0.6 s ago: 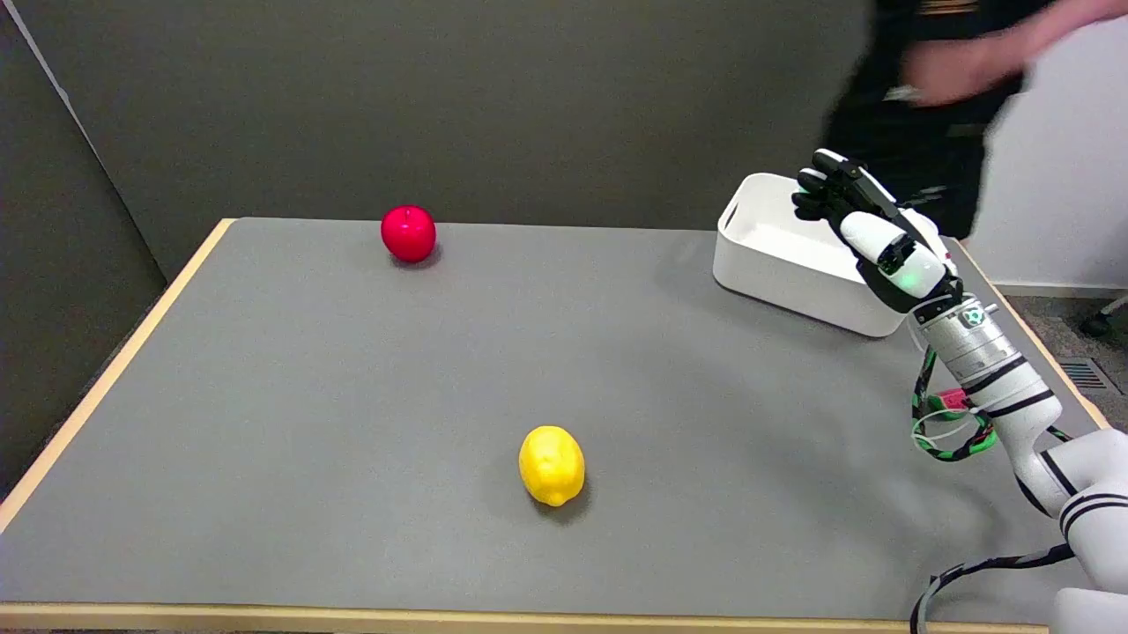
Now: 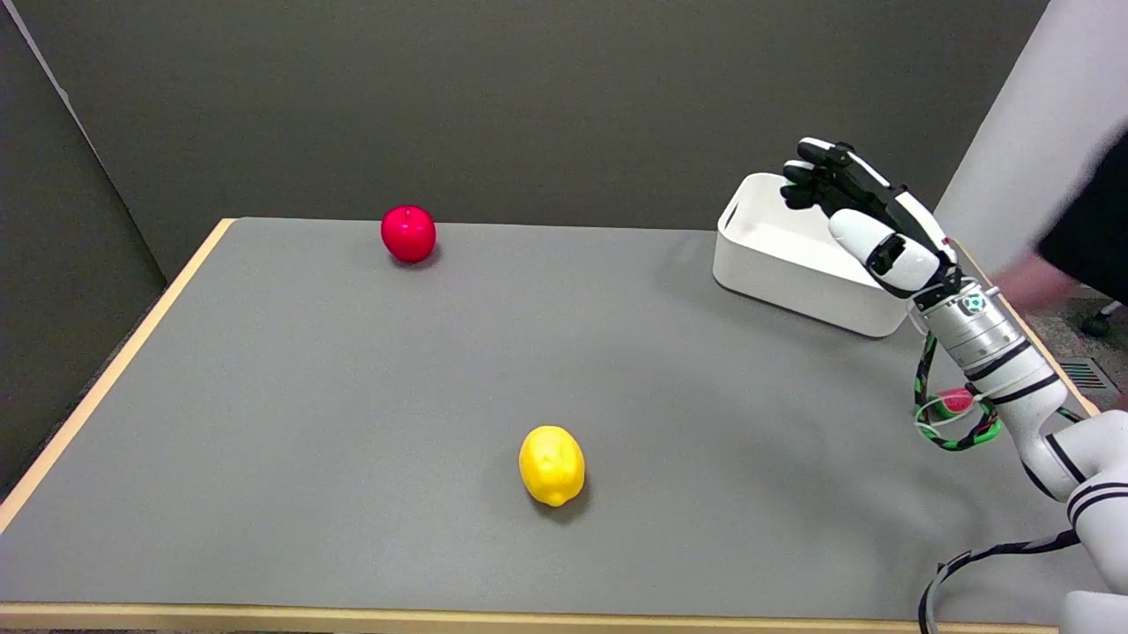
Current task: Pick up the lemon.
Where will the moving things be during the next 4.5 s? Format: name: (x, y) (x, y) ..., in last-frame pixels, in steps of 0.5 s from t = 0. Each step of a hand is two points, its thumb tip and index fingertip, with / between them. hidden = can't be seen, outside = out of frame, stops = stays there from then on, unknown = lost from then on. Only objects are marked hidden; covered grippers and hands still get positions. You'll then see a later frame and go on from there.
yellow lemon: (552, 465) (552, 465) (552, 465) (552, 465) (552, 465) (554, 468) (557, 473) (561, 477) (572, 486) (578, 491)
white and black robot hand: (804, 197)/(784, 169) (726, 299)/(686, 251) (649, 402)/(587, 332) (571, 504)/(488, 414) (546, 505)/(472, 425) (542, 506)/(472, 434) (553, 508)/(484, 441) (564, 509)/(495, 447) (569, 529)/(531, 464) (573, 541)/(552, 474)

